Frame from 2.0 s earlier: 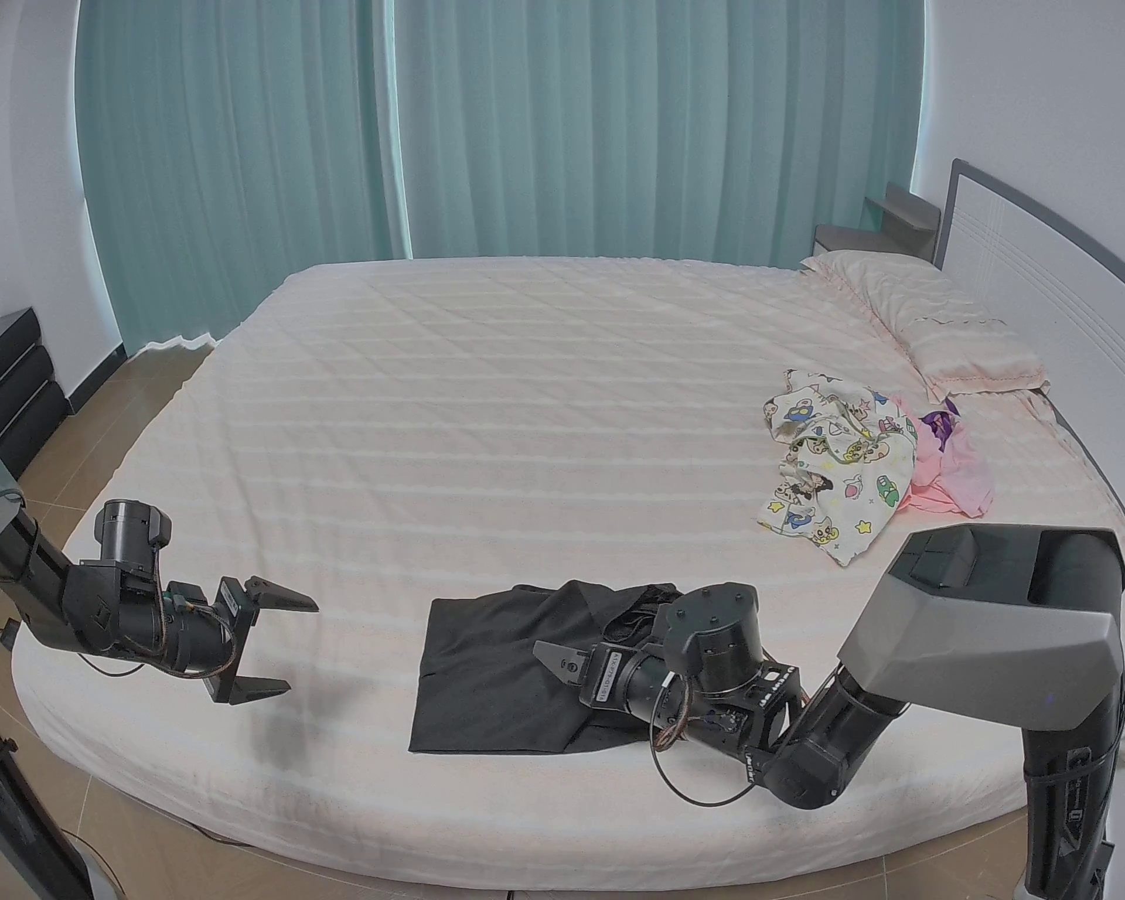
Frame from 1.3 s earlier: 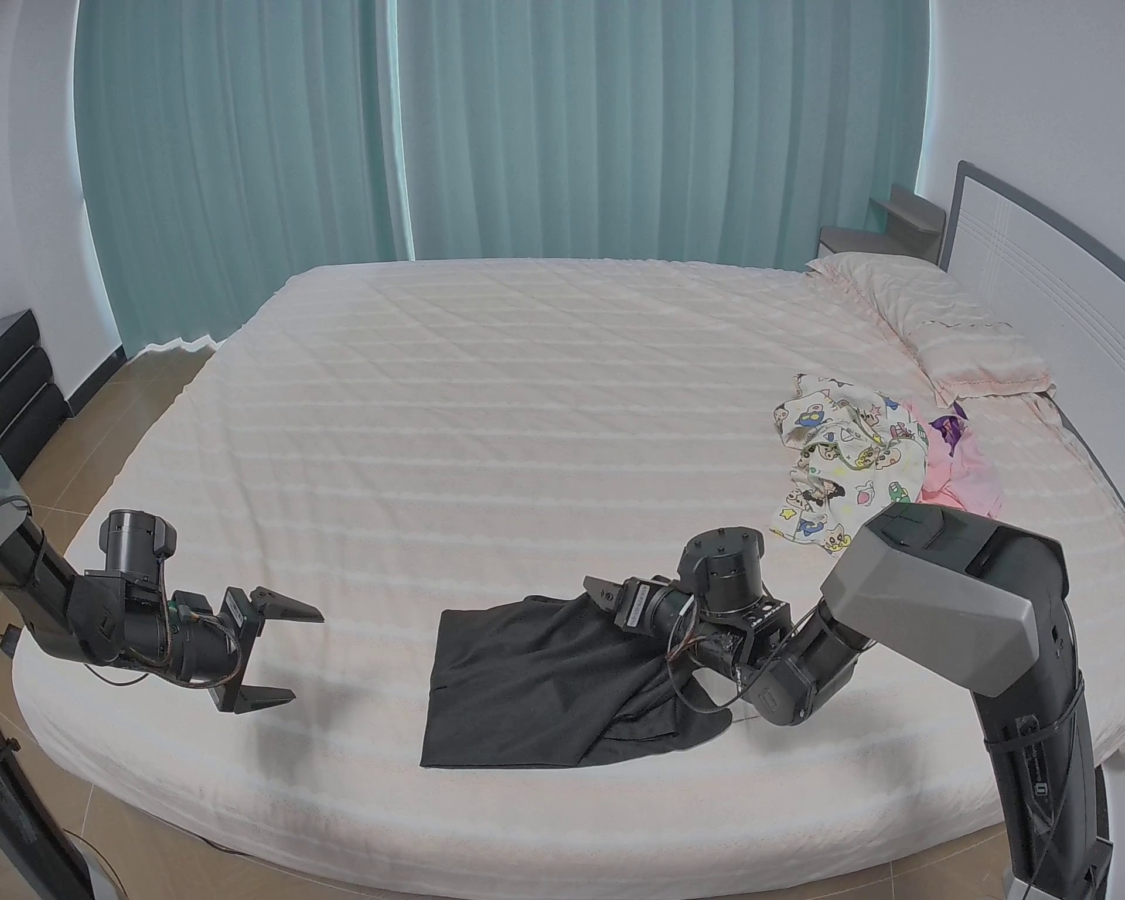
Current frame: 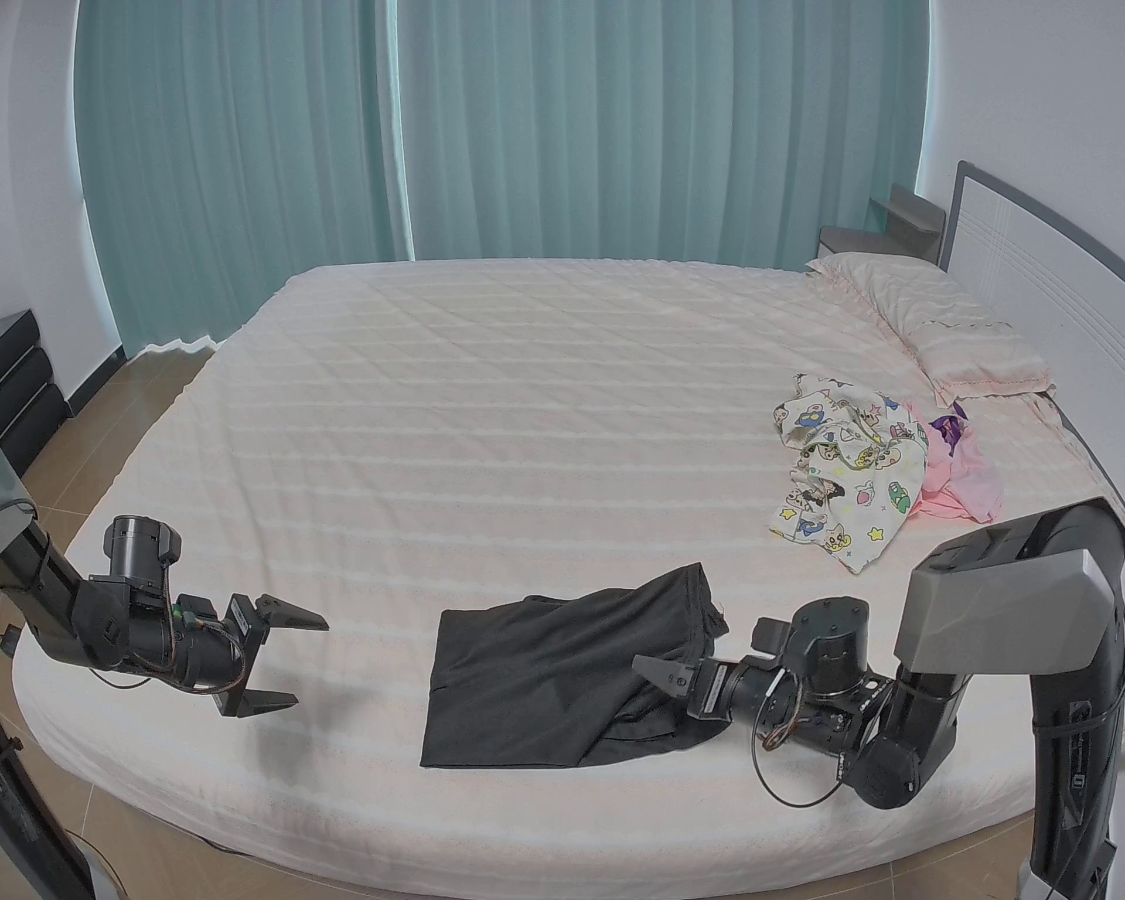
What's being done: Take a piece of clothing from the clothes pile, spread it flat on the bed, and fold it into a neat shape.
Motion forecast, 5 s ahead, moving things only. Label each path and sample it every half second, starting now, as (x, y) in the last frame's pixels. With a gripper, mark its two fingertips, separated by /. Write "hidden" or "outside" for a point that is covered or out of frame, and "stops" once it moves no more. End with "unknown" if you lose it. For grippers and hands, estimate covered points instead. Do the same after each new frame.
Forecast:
black folded garment: (569, 677) (569, 677) (569, 677) (569, 677) (573, 678) (575, 680) (575, 680) (575, 680) (578, 682) (580, 695) (580, 715)
robot's right gripper: (641, 656)/(703, 665) (615, 694)/(679, 698) (626, 675)/(663, 678) (660, 677)/(664, 677) (681, 672)/(684, 672) (716, 667)/(736, 669) (685, 675)/(742, 678) (687, 711)/(701, 711) (728, 720)/(731, 720) (696, 707)/(753, 709) (695, 648)/(745, 671)

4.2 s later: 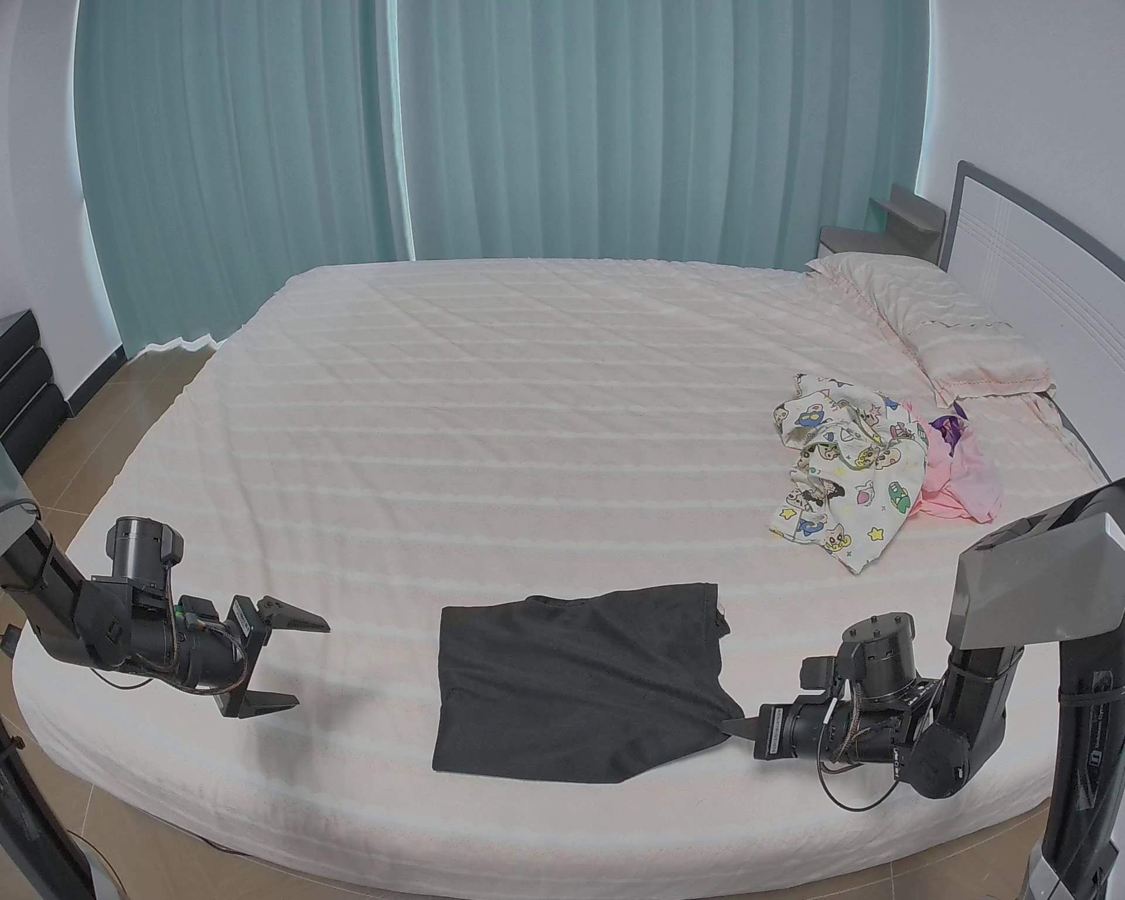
black folded garment: (580, 684) (580, 703) (580, 722) stops
robot's right gripper: (725, 722)/(732, 722) (697, 682)/(751, 700) (686, 629)/(736, 653) (685, 615)/(717, 629) (722, 605)/(724, 607) (729, 613)/(735, 617) (724, 616)/(771, 646) (697, 752)/(749, 753) (722, 774)/(726, 773) (721, 745)/(724, 746) (718, 716)/(749, 725)

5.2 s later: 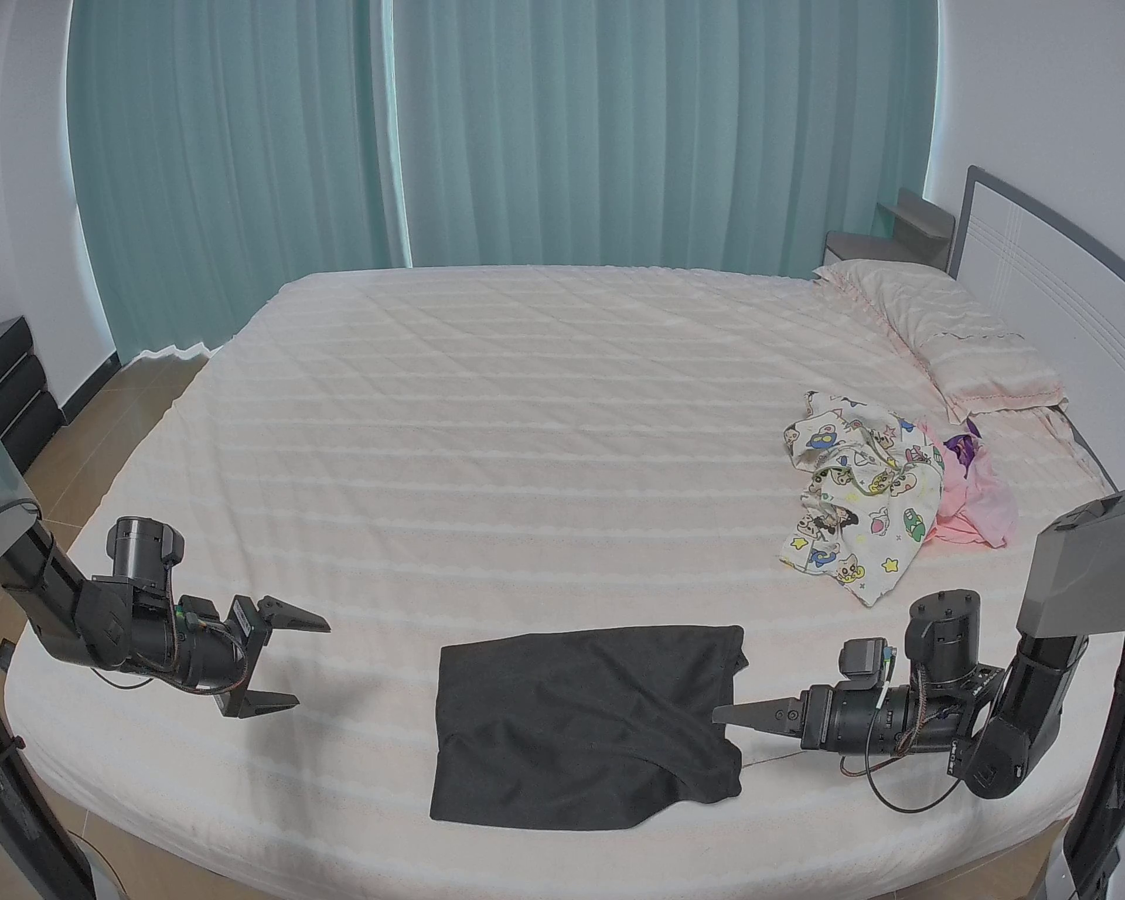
robot's left gripper: (296, 699)/(326, 628) (295, 699)/(326, 628) (295, 698)/(326, 628) (296, 699)/(327, 628) (296, 700)/(327, 629) (302, 709)/(343, 644) (377, 695)/(444, 660) (425, 728)/(501, 710) (443, 723)/(519, 709) (457, 719)/(531, 700) (468, 722)/(541, 703)
robot's right gripper: (717, 711)/(757, 722) (704, 752)/(752, 750) (688, 725)/(741, 725) (703, 691)/(715, 693) (727, 659)/(729, 660) (712, 656)/(757, 674) (696, 694)/(748, 705) (684, 703)/(737, 710) (681, 704)/(734, 712) (655, 704)/(709, 709) (638, 706)/(692, 711)

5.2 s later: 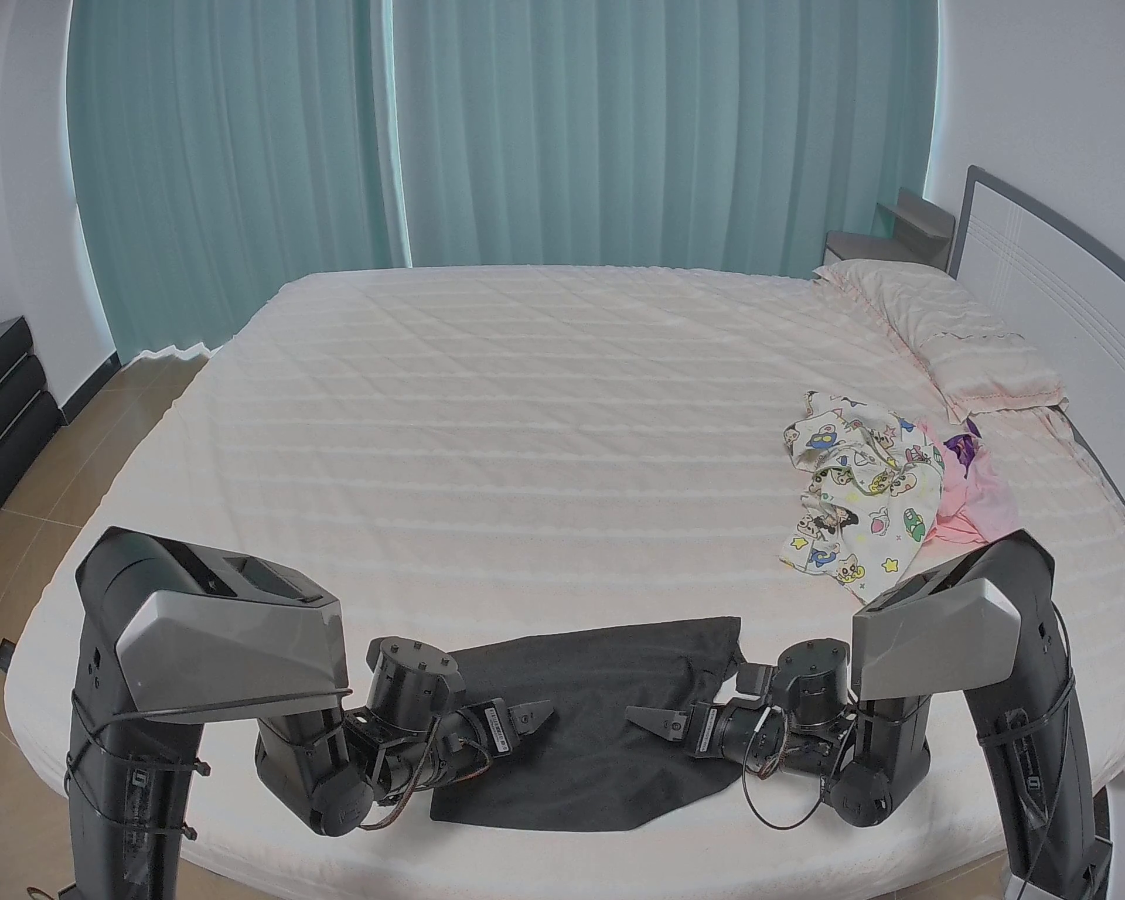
black folded garment: (585, 726) (589, 729) (591, 729) (596, 732) (603, 736) (609, 740) (615, 750) stops
robot's left gripper: (473, 724)/(546, 706) (512, 717)/(519, 716) (512, 715)/(518, 713) (516, 713)/(522, 711) (523, 716)/(530, 714) (527, 722)/(534, 720) (510, 739)/(529, 735) (449, 744)/(523, 722) (457, 717)/(527, 690) (484, 665)/(489, 663) (481, 666)/(485, 664)
robot's right gripper: (631, 707)/(686, 711) (649, 715)/(654, 715) (659, 715)/(665, 715) (671, 707)/(676, 707) (681, 710)/(687, 711) (688, 715)/(694, 715) (691, 719)/(700, 720) (698, 696)/(754, 704) (712, 652)/(762, 672) (683, 650)/(732, 668) (686, 659)/(689, 661)

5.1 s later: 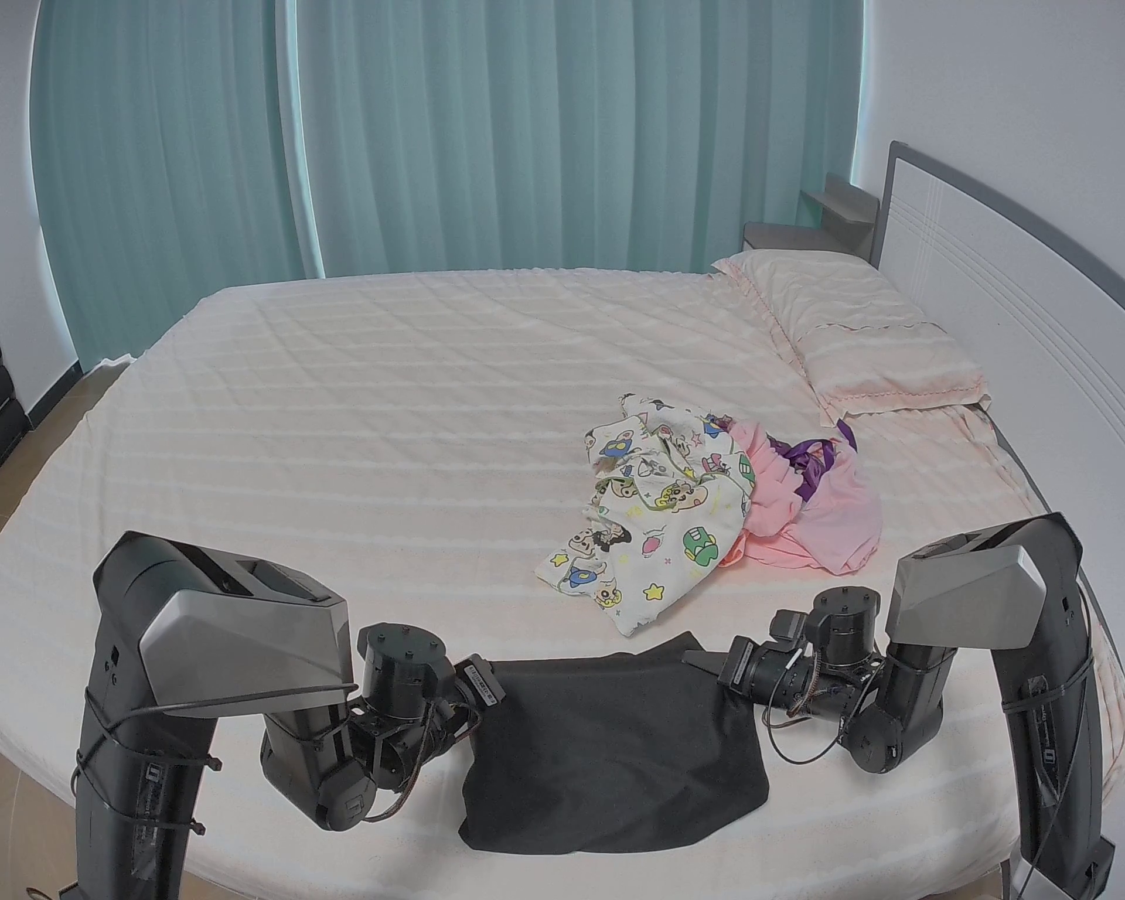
black folded garment: (613, 751) (608, 742) (606, 742) (605, 737) (605, 697) (603, 683) stops
robot's left gripper: (478, 666)/(483, 664) (467, 655)/(472, 653) (439, 666)/(495, 634) (425, 695)/(488, 662) (439, 728)/(505, 703) (450, 742)/(520, 724) (486, 753)/(497, 751) (483, 756)/(487, 755) (474, 762)/(487, 760) (412, 708)/(480, 684) (387, 664)/(444, 627)
robot's right gripper: (688, 653)/(691, 655) (693, 642)/(696, 643) (675, 633)/(722, 648) (719, 659)/(766, 675) (726, 700)/(773, 705) (717, 706)/(765, 710) (706, 719)/(753, 721) (741, 732)/(743, 732) (737, 750)/(753, 746) (706, 675)/(757, 682) (618, 667)/(671, 680)

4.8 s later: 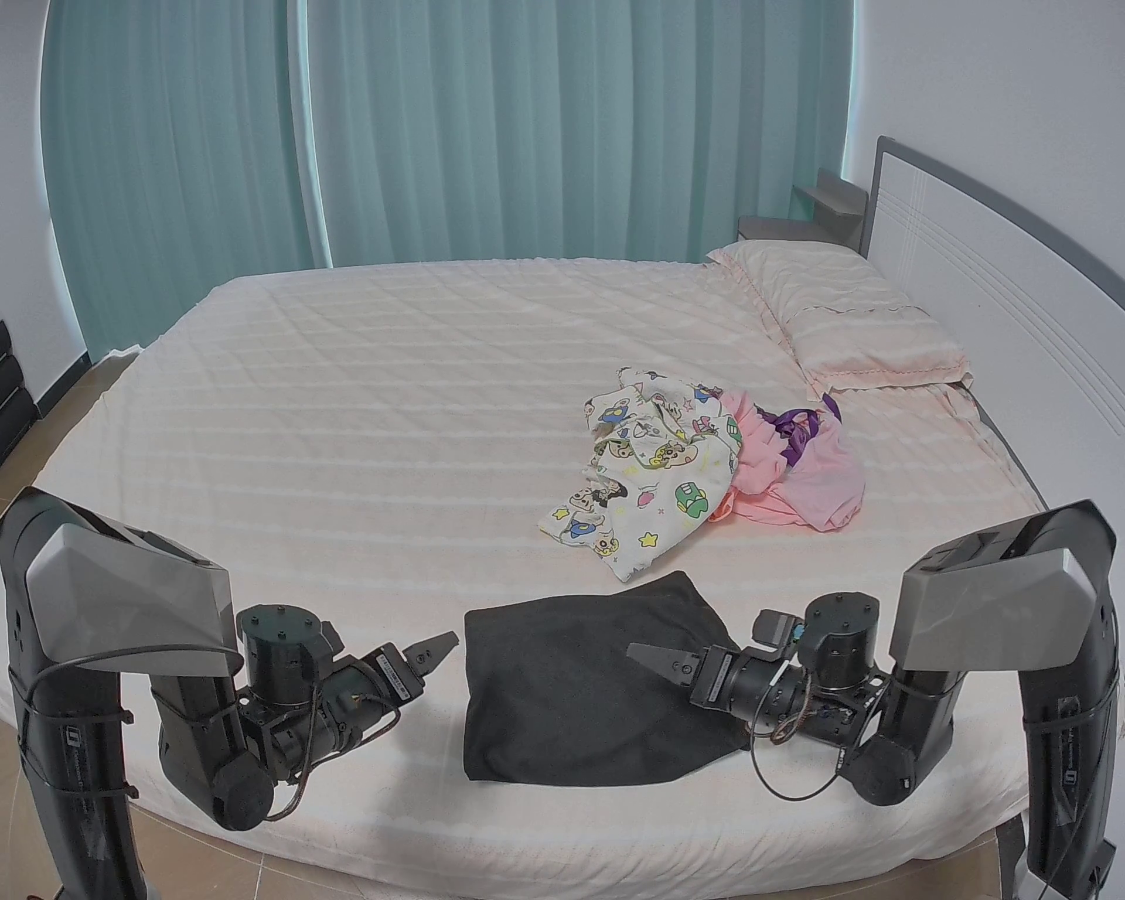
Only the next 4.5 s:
robot's left gripper: (393, 673)/(453, 638) (387, 666)/(443, 629) (374, 648)/(432, 610) (304, 614)/(364, 576) (215, 665)/(278, 647) (118, 738)/(185, 746) (66, 756)/(131, 774) (33, 749)/(105, 768) (57, 750)/(138, 797) (58, 751)/(139, 798)
robot's right gripper: (636, 645)/(687, 659) (617, 679)/(670, 692) (674, 631)/(727, 648) (820, 581)/(867, 601) (945, 647)/(986, 650) (1028, 744)/(1065, 727) (1064, 746)/(1115, 712) (1070, 745)/outside (1064, 751)/(1123, 715) (1078, 738)/outside

